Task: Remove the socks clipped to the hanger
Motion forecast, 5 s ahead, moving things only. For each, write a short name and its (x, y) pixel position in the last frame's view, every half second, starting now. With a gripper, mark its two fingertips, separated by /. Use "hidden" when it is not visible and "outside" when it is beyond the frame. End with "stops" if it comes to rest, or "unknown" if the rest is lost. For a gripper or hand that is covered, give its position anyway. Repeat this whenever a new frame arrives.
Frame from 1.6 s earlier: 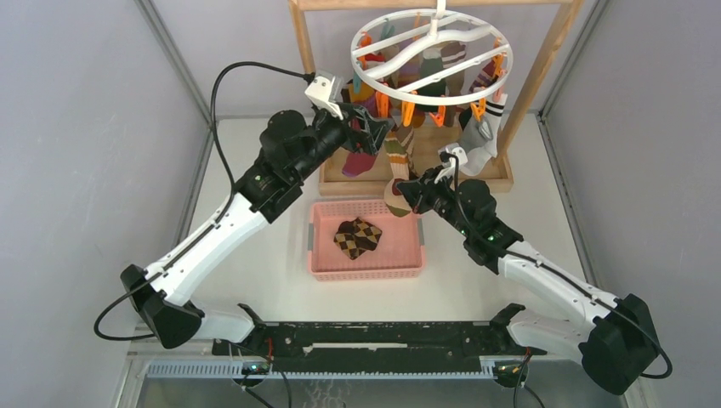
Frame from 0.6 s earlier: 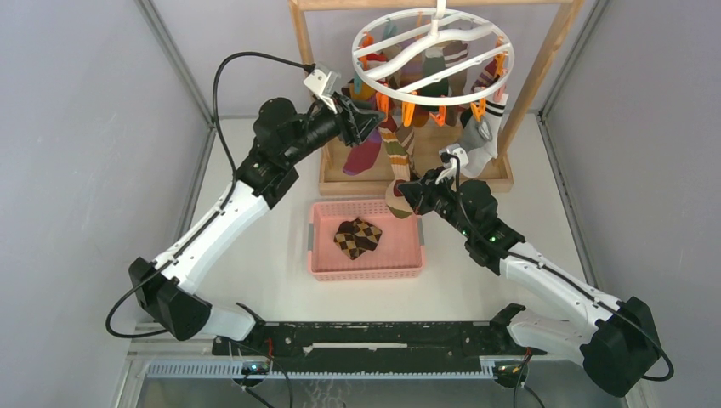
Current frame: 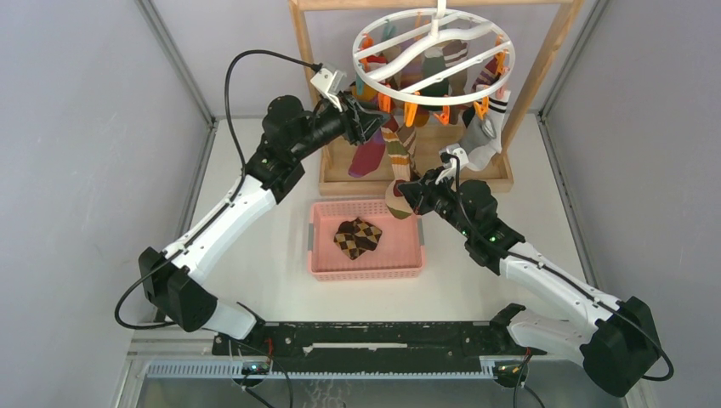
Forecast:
beige, olive and maroon striped sock: (398, 170) (396, 168) (394, 171) (391, 208) (382, 224) (377, 236) (381, 242) (382, 242) (383, 241) stops
robot's left gripper: (378, 106)/(389, 114) (383, 98)/(393, 106) (388, 98)/(394, 102) (390, 95)/(394, 98) (388, 96)/(392, 99) (386, 101)/(390, 104) (382, 100)/(389, 105) (374, 111)/(388, 121) (359, 124)/(381, 136) (354, 129)/(377, 138) (359, 145)/(380, 153)
robot's right gripper: (399, 184)/(399, 184) (399, 185)/(399, 185) (398, 186)/(398, 186) (398, 186)/(398, 186) (387, 204)/(387, 204) (376, 221)/(381, 219) (375, 221)/(392, 216) (378, 219)/(397, 214) (382, 219)/(401, 213) (387, 218)/(404, 212) (391, 218)/(407, 213)

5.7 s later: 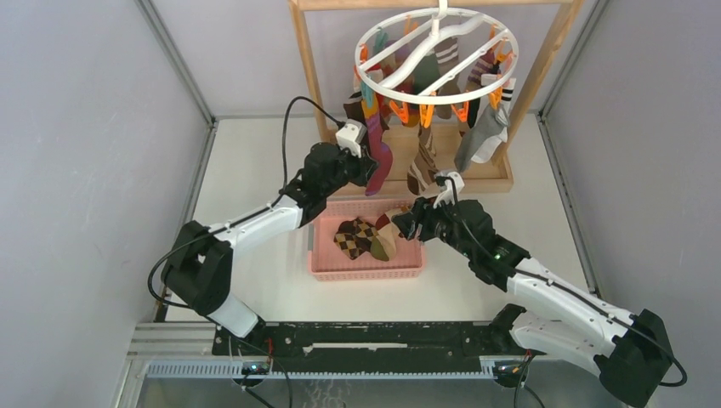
maroon and purple sock: (379, 154) (391, 161) (401, 165) (411, 166) (417, 166) (415, 168) (409, 170) (404, 174) (407, 176) (415, 172) (442, 168)
brown sock with striped cuff: (355, 118) (360, 123) (364, 127) (366, 131) (372, 134) (374, 135) (371, 135) (371, 134) (371, 133) (371, 133) (384, 141)
robot's left gripper: (378, 163)/(379, 163) (396, 169)/(397, 170) (407, 172)/(408, 173) (421, 170)/(422, 170) (430, 172)/(432, 173) (422, 180)/(424, 181) (415, 181)/(416, 182) (415, 181)/(416, 182) (406, 176)/(422, 186) (373, 167)/(405, 184) (351, 168)/(384, 180)
robot's right gripper: (394, 217)/(410, 212) (403, 211)/(419, 207) (417, 205)/(433, 203) (431, 204)/(447, 202) (435, 204)/(451, 203) (417, 208)/(434, 205) (404, 206)/(426, 204) (394, 199)/(413, 196) (403, 196)/(403, 196) (420, 190)/(420, 190) (447, 181)/(447, 181)

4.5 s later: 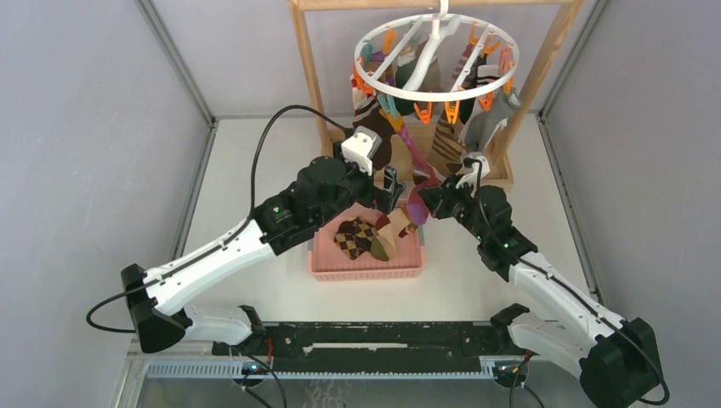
maroon and purple sock: (416, 171) (444, 168) (467, 165) (467, 165) (466, 165) (466, 165) (466, 165) (457, 163) (440, 160) (435, 158) (432, 156)
brown sock with striped cuff: (372, 133) (385, 142) (402, 151) (415, 156) (413, 156) (413, 157) (415, 159) (414, 160) (409, 161) (406, 164) (404, 167)
robot's left gripper: (372, 167)/(404, 184) (351, 168)/(384, 180) (349, 168)/(382, 179) (351, 169)/(384, 180) (377, 173)/(408, 186) (388, 155)/(422, 166) (402, 143)/(427, 153) (413, 142)/(420, 145) (412, 142)/(419, 145) stops
robot's right gripper: (420, 189)/(420, 189) (448, 180)/(448, 180) (476, 175)/(476, 175) (474, 176)/(474, 176) (470, 177)/(470, 177) (470, 177)/(470, 177) (470, 177)/(470, 177) (469, 177)/(471, 178) (462, 179)/(475, 185) (425, 205)/(438, 203) (404, 199)/(422, 195)

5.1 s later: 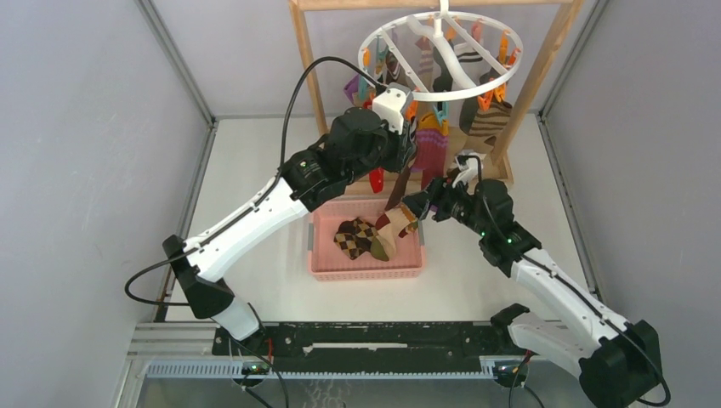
robot's left gripper: (407, 143)/(414, 146) (406, 146)/(412, 148) (405, 145)/(411, 147) (404, 144)/(410, 147) (387, 150)/(404, 158) (361, 147)/(390, 159) (350, 159)/(379, 170) (333, 191)/(362, 205) (347, 193)/(375, 209) (357, 197)/(376, 209) (369, 207)/(372, 209)
robot's right gripper: (403, 198)/(421, 194) (392, 189)/(411, 186) (384, 183)/(403, 178) (386, 184)/(393, 181) (394, 184)/(394, 184) (393, 193)/(393, 193) (388, 203)/(388, 203) (377, 189)/(377, 189) (370, 196)/(370, 196) (368, 201)/(368, 201) (370, 204)/(371, 203)

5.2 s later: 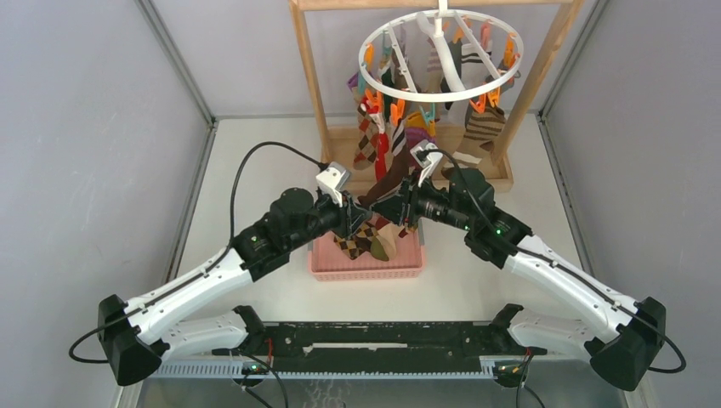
maroon and purple sock: (419, 148) (416, 149) (411, 152) (406, 160) (408, 163) (405, 162) (394, 160) stops
brown sock with striped cuff: (391, 169) (381, 161) (375, 157) (370, 161) (383, 150) (383, 147) (377, 144) (374, 141) stops
robot's left gripper: (366, 208)/(370, 211) (353, 193)/(357, 195) (340, 188)/(344, 190) (322, 186)/(327, 188) (315, 180)/(321, 181) (313, 175)/(338, 181) (314, 178)/(340, 185) (313, 180)/(338, 186) (311, 181)/(336, 187) (312, 184)/(336, 190) (314, 187)/(339, 194)
robot's right gripper: (371, 206)/(374, 204) (374, 210)/(383, 203) (382, 196)/(393, 187) (383, 165)/(398, 156) (367, 129)/(385, 121) (369, 132)/(387, 125) (366, 164)/(385, 158) (367, 157)/(388, 154) (378, 138)/(394, 138) (381, 139)/(381, 139) (374, 145)/(374, 145)

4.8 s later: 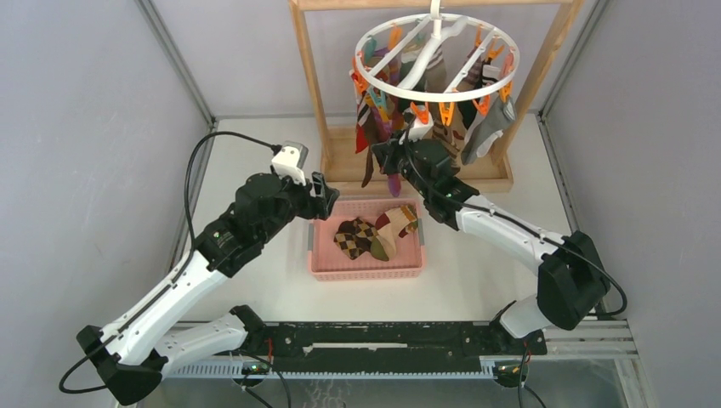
maroon and purple sock: (391, 154) (390, 160) (395, 162) (402, 161) (402, 162) (402, 162) (404, 162) (406, 162) (410, 165) (415, 169) (420, 166)
brown sock with striped cuff: (370, 141) (372, 145) (373, 149) (374, 150) (377, 149) (379, 147) (381, 149) (381, 152) (378, 162) (390, 154) (401, 151)
robot's left gripper: (313, 185)/(337, 191) (318, 193)/(348, 201) (330, 187)/(358, 198) (344, 187)/(371, 198) (351, 184)/(377, 194) (369, 188)/(370, 189) (363, 181)/(364, 181) (358, 181)/(359, 181) (353, 181)/(354, 181) (351, 182)/(353, 183) (336, 175)/(362, 184)
robot's right gripper: (375, 145)/(375, 145) (372, 149)/(372, 149) (369, 154)/(369, 154) (367, 155)/(367, 155) (368, 162)/(368, 162) (374, 173)/(374, 173) (380, 175)/(387, 172) (388, 161)/(398, 157) (376, 124)/(389, 119) (371, 113)/(387, 108) (378, 142)/(396, 137)

